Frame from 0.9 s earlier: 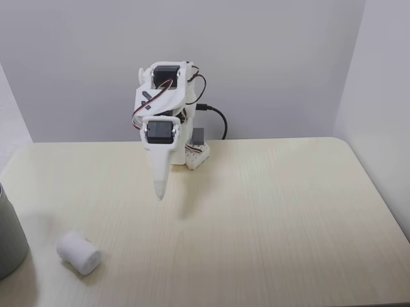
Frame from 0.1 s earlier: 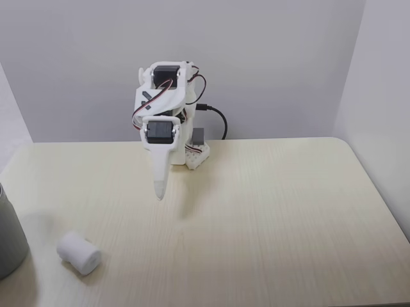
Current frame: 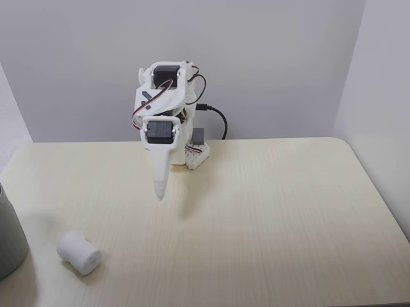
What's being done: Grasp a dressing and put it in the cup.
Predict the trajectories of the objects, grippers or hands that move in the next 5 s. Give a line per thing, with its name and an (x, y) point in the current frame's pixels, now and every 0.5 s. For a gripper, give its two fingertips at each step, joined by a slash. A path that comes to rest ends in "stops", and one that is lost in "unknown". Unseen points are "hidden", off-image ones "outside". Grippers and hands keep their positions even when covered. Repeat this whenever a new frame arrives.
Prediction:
white gauze roll: (79, 253) (79, 253) (79, 253) (79, 253) (79, 253) (82, 251) (83, 240) (65, 200) (41, 161) (1, 162) hidden
white robot gripper: (160, 200)/(161, 195) (159, 180)/(160, 176) (131, 155)/(133, 152) (102, 200)/(117, 187) (72, 244)/(100, 222) (68, 261)/(93, 237) (74, 251)/(89, 231) (55, 212)/(73, 194) (29, 172)/(49, 156) (0, 173)/(3, 157) outside

